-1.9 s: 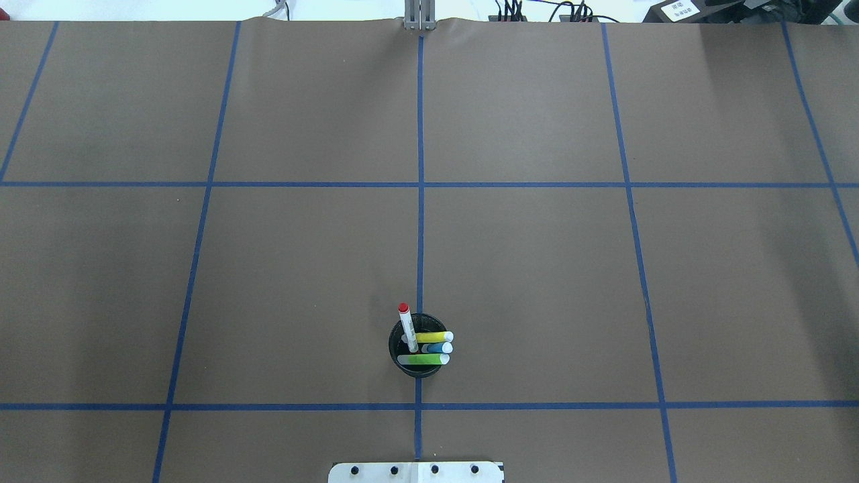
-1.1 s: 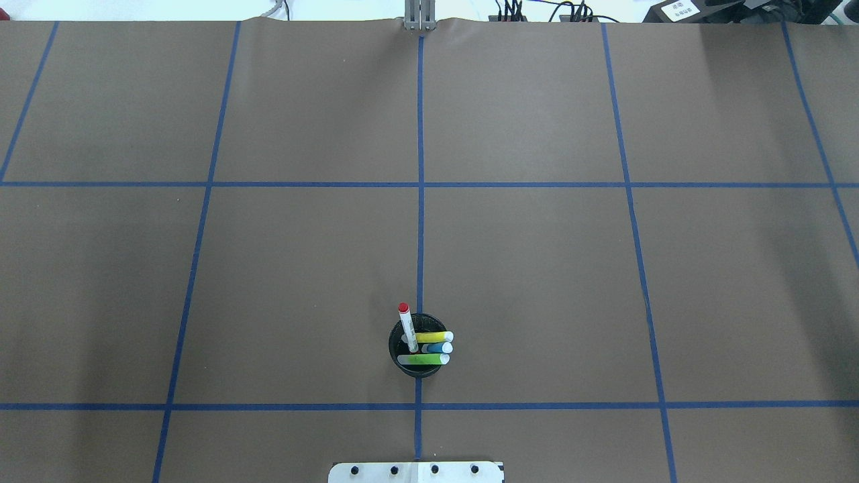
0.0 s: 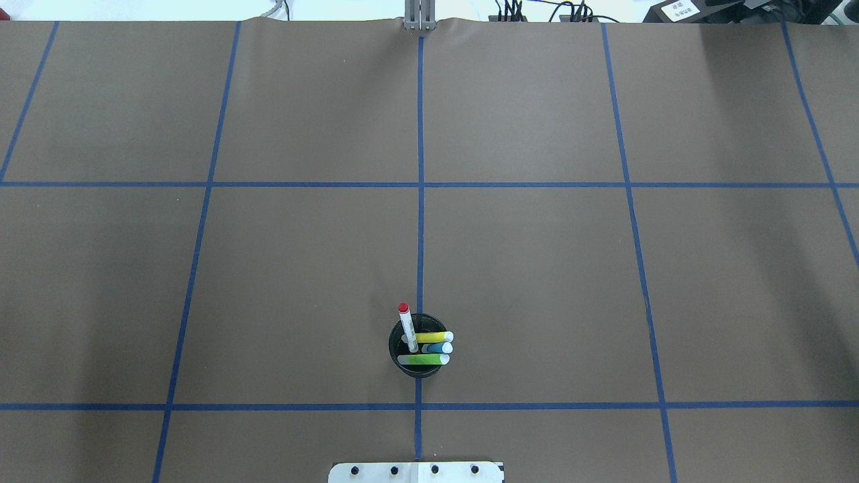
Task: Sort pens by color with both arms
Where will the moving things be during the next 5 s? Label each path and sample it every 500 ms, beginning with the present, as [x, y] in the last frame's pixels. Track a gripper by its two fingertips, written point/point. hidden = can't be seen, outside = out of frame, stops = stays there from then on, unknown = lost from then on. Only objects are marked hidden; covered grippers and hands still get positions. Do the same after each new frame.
robot's right gripper: outside [779, 164]/[829, 166] [606, 190]/[661, 206] [480, 266]/[536, 289] [443, 327]/[497, 346] [434, 335]/[484, 349] [431, 344]/[463, 353] [439, 348]/[459, 354] [437, 349]/[456, 354] [433, 347]/[452, 352] [435, 341]/[453, 346]

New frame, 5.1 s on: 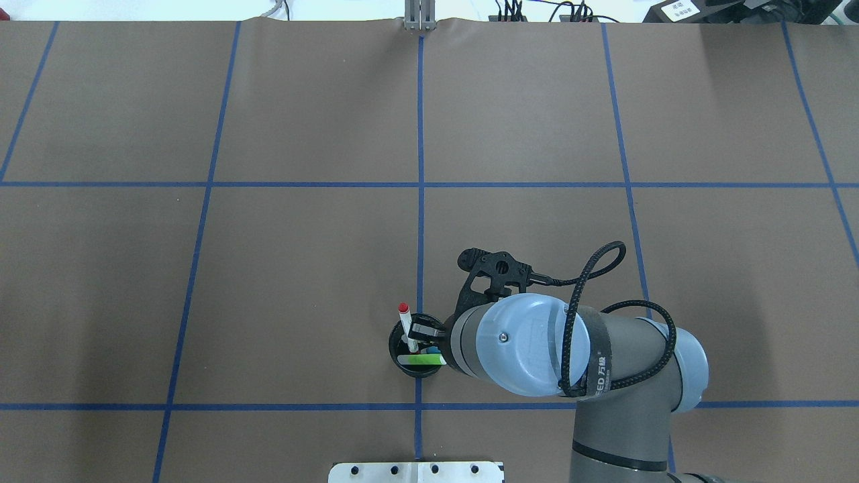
blue marker: [435, 347] [435, 347] [435, 347] [436, 346] [437, 345] [438, 343] [443, 308] [447, 267] [450, 240] hidden hidden
robot's right gripper: [436, 340]/[454, 345] [440, 337]/[458, 342] [438, 338]/[456, 343] [439, 339]/[456, 343] [440, 341]/[451, 344] [444, 331]/[455, 335] [454, 314]/[466, 318] [457, 276]/[469, 280] [454, 202]/[465, 207] [458, 147]/[468, 151] [465, 95]/[474, 98]

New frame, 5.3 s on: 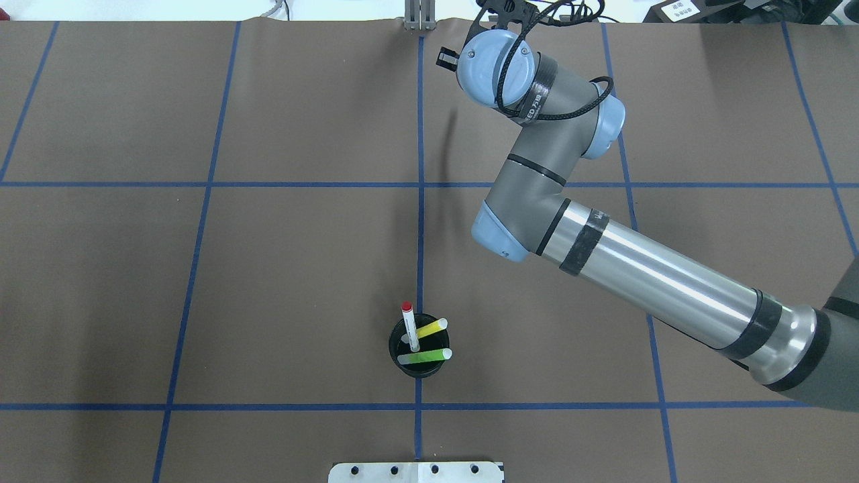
robot's left gripper: outside outside outside outside outside outside outside/[9, 72] [74, 74]/[128, 74] [189, 125]/[245, 117] [289, 191]/[343, 172] [339, 248]/[394, 225]
robot's right gripper: [470, 72]/[479, 75] [469, 83]/[477, 86] [455, 107]/[481, 114] [442, 101]/[490, 113] [486, 86]/[534, 97] [544, 71]/[594, 74] [644, 74]/[693, 68] [751, 102]/[798, 91] [762, 109]/[814, 100] [739, 119]/[791, 112] [734, 123]/[786, 116]

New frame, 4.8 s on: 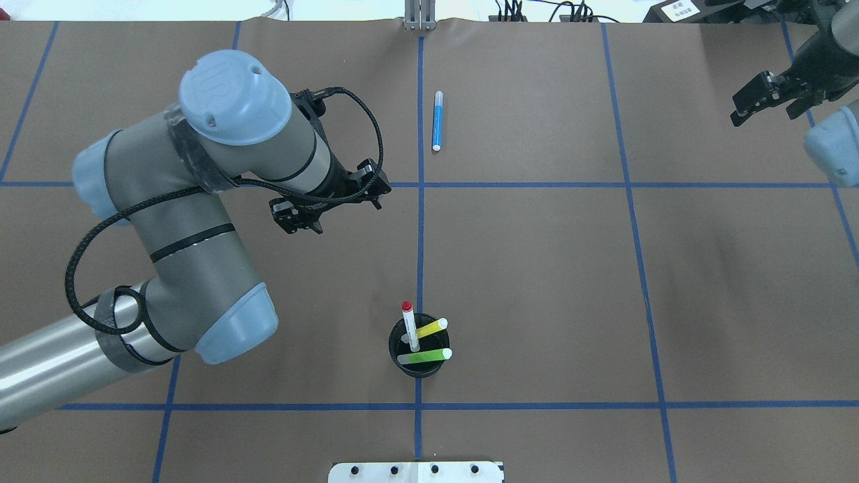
white marker with red cap: [411, 326] [411, 326] [411, 326] [411, 326] [411, 326] [411, 326] [407, 324] [403, 322] [398, 316] [382, 249] [369, 186]
green marker: [424, 357] [424, 357] [424, 357] [424, 357] [424, 357] [424, 357] [419, 358] [412, 360] [406, 360] [411, 352] [415, 345]
robot's left gripper: [322, 226]/[376, 204] [358, 277]/[413, 253] [377, 290]/[428, 269] [389, 296]/[421, 284] [395, 305]/[419, 296] [398, 315]/[419, 307] [404, 315]/[415, 311] [405, 315]/[416, 311] [386, 301]/[398, 297] [361, 230]/[373, 226] [352, 174]/[364, 170]

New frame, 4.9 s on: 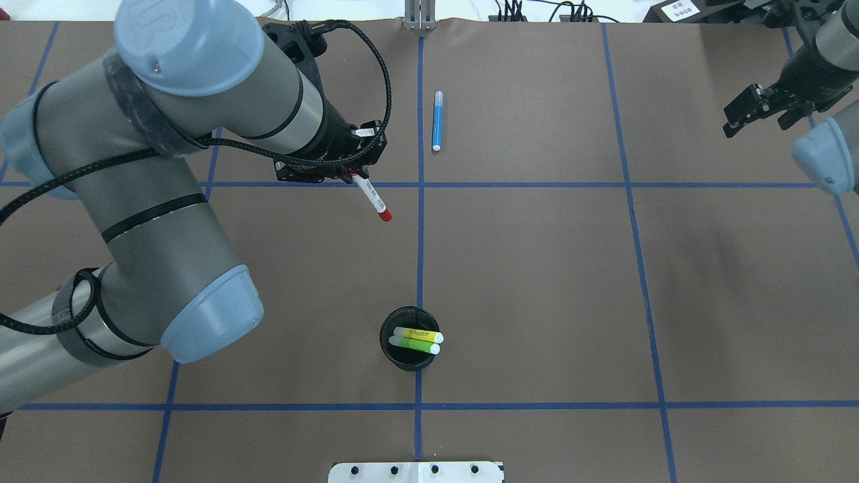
white marker with red cap: [369, 192] [368, 150] [366, 108] [369, 76] [384, 73] [398, 69] [409, 74] [409, 99] [408, 107] stops
robot's left gripper: [352, 177]/[364, 173] [350, 136]/[361, 133] [360, 92]/[370, 89] [356, 67]/[366, 64] [376, 51]/[386, 49] [388, 49]/[397, 47] [399, 68]/[407, 66] [397, 83]/[408, 80] [383, 81]/[421, 76] [332, 74]/[380, 69] [250, 114]/[303, 115]
robot's right gripper: [728, 134]/[779, 126] [727, 133]/[778, 125] [726, 133]/[778, 125] [727, 133]/[778, 126] [726, 133]/[778, 126] [727, 134]/[778, 127] [726, 134]/[777, 126] [726, 133]/[777, 126] [724, 131]/[775, 124] [715, 125]/[767, 119] [674, 125]/[727, 124]

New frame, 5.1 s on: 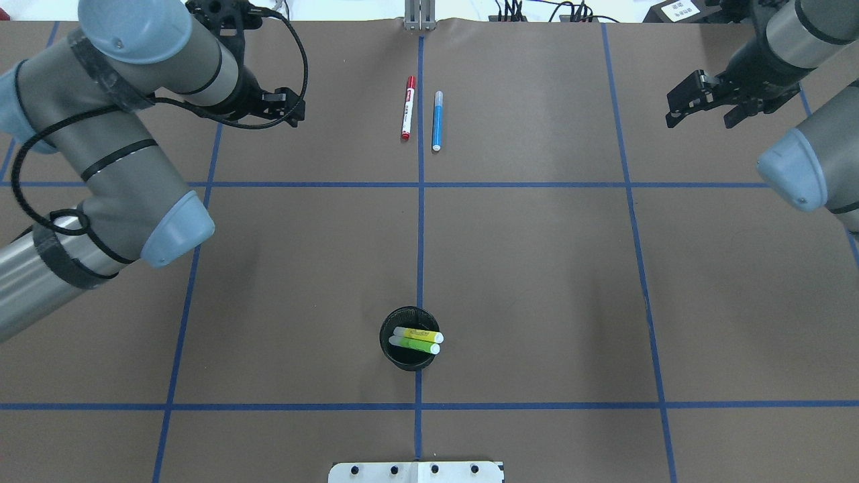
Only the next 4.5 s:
robot's left gripper: [240, 118]/[294, 121] [140, 159]/[199, 175] outside/[50, 195] outside outside stops
robot's right gripper: [668, 124]/[722, 124] [616, 126]/[672, 135] [555, 161]/[613, 182] [495, 221]/[550, 254] [445, 285]/[497, 321] [401, 327]/[453, 356] [393, 335]/[432, 357] [399, 344]/[432, 362] [405, 345]/[432, 359] [413, 343]/[441, 358]

